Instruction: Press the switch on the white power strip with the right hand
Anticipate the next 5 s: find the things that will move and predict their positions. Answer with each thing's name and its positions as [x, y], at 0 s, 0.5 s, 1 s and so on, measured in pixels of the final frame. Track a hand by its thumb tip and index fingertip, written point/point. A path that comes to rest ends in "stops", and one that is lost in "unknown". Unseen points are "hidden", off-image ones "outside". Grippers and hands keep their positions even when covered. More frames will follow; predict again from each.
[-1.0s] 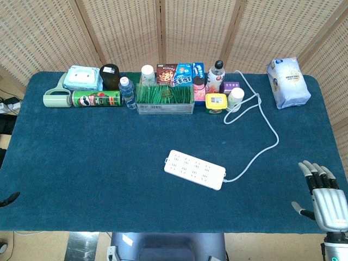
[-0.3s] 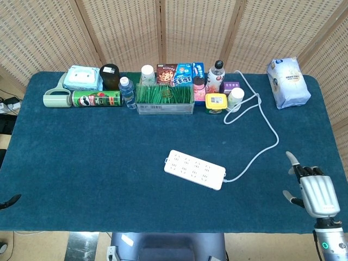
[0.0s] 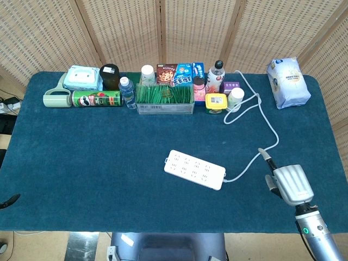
left robot hand: [20, 195]/[0, 153] [23, 197]/[9, 153] [28, 197]/[16, 153] [33, 198]/[23, 154] [37, 198]/[28, 154] [39, 198]/[30, 154] [39, 198]/[29, 154] [37, 198]/[28, 154] [38, 197]/[29, 154] [36, 198]/[26, 154] [34, 198]/[23, 154]
right robot hand: [267, 177]/[259, 150] [240, 185]/[228, 166] [229, 187]/[219, 172] [221, 189]/[211, 175] [224, 188]/[214, 175] [224, 187]/[215, 174] [226, 188]/[216, 175] [223, 188]/[214, 175] [222, 188]/[214, 176] [227, 180]/[218, 164] [233, 171]/[224, 153]

